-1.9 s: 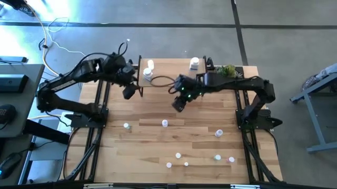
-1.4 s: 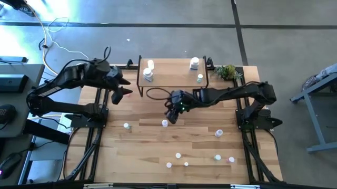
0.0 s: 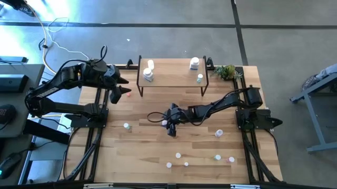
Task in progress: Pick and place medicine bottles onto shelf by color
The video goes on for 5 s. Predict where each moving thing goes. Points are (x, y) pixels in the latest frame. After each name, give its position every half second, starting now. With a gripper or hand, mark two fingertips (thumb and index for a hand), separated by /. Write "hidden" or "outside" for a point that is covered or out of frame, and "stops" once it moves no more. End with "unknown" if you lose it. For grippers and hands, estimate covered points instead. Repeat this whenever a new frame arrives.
white bottle with purple label: (165, 123) (165, 123) (165, 123) (164, 123) (163, 117) (168, 89) (178, 67) (179, 67) (179, 70) stops
robot's left gripper: (129, 83)/(131, 90) (129, 83)/(131, 90) (129, 83)/(131, 90) (129, 83)/(131, 90) (129, 83)/(131, 90) (130, 81)/(133, 89) (136, 75)/(140, 82) (133, 64)/(138, 70) (133, 64)/(137, 70) (132, 65)/(137, 71) (130, 76)/(135, 82)
robot's right gripper: (161, 126)/(162, 118) (163, 126)/(164, 119) (164, 126)/(165, 121) (163, 125)/(164, 122) (161, 120)/(162, 116) (166, 90)/(168, 87) (177, 66)/(180, 63) (177, 70)/(179, 67) (176, 72)/(179, 69) (176, 71)/(180, 66) (175, 63)/(180, 58)

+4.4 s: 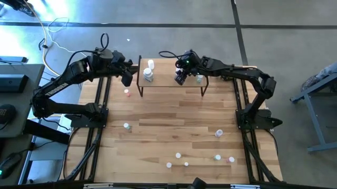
human hand: outside outside outside outside outside outside outside (323, 6)/(325, 9) (310, 14)/(313, 18) (302, 35)/(306, 40) outside
robot's left gripper: (132, 65)/(137, 70) (130, 72)/(136, 78) (129, 93)/(133, 100) (126, 111)/(130, 117) (121, 119)/(127, 124) (123, 122)/(130, 127) (123, 122)/(130, 127) (124, 122)/(130, 127) (124, 123)/(128, 127) (124, 125)/(127, 127) (133, 119)/(135, 122)
robot's right gripper: (176, 73)/(179, 68) (175, 66)/(180, 60) (174, 57)/(179, 52) (172, 56)/(178, 52) (170, 66)/(175, 61) (169, 68)/(174, 63) stops

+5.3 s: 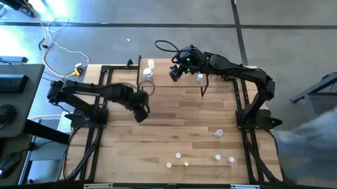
robot's left gripper: (140, 107)/(142, 110) (142, 73)/(144, 77) (135, 57)/(138, 59) (140, 59)/(143, 61) (141, 62)/(144, 64) (140, 65)/(142, 67) stops
robot's right gripper: (171, 68)/(176, 63) (172, 65)/(177, 60) (175, 59)/(181, 55) (178, 56)/(183, 52) stops

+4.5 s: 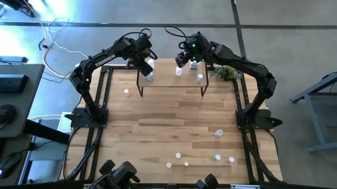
robot's left gripper: (141, 66)/(143, 68) (140, 64)/(144, 69) (140, 57)/(144, 62) (136, 58)/(140, 63) (141, 72)/(144, 77) (143, 88)/(144, 94) (144, 101)/(144, 108) (143, 106)/(143, 113) stops
robot's right gripper: (178, 55)/(184, 51) (178, 55)/(184, 51) (177, 58)/(183, 54) (176, 70)/(182, 66) (177, 90)/(182, 86) (180, 115)/(186, 111) (186, 141)/(193, 137) (183, 161)/(188, 155) (184, 168)/(188, 161) stops

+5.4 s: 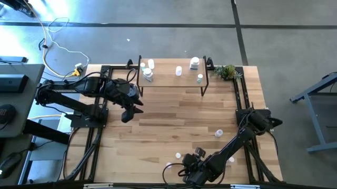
small slim white bottle: hidden hidden (184, 160) hidden hidden (178, 71) (182, 57) (188, 59) (191, 63) hidden hidden
robot's left gripper: (143, 105)/(143, 112) (143, 105)/(143, 112) (142, 105)/(142, 112) (142, 105)/(142, 111) (143, 93)/(144, 99) (142, 80)/(144, 86) (138, 69)/(141, 75) stops
robot's right gripper: (184, 167)/(187, 162) (185, 165)/(186, 163) (184, 162)/(186, 160) (184, 141)/(185, 139) (182, 100)/(183, 98) (179, 67)/(180, 66) (185, 47)/(187, 46) (189, 61)/(191, 59) (187, 71)/(188, 70) (187, 77)/(189, 75) (188, 78)/(189, 76)

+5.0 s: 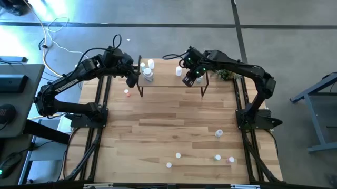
robot's left gripper: (136, 69)/(140, 74) (137, 69)/(140, 74) (134, 68)/(138, 73) (121, 80)/(126, 85) (121, 89)/(125, 95) (124, 88)/(125, 95) (123, 88)/(125, 95) (125, 89)/(127, 95) (127, 90)/(129, 95) (127, 92)/(128, 95) (124, 87)/(125, 90)
robot's right gripper: (188, 78)/(189, 76) (186, 78)/(189, 74) (185, 71)/(189, 68) (189, 62)/(193, 58) stops

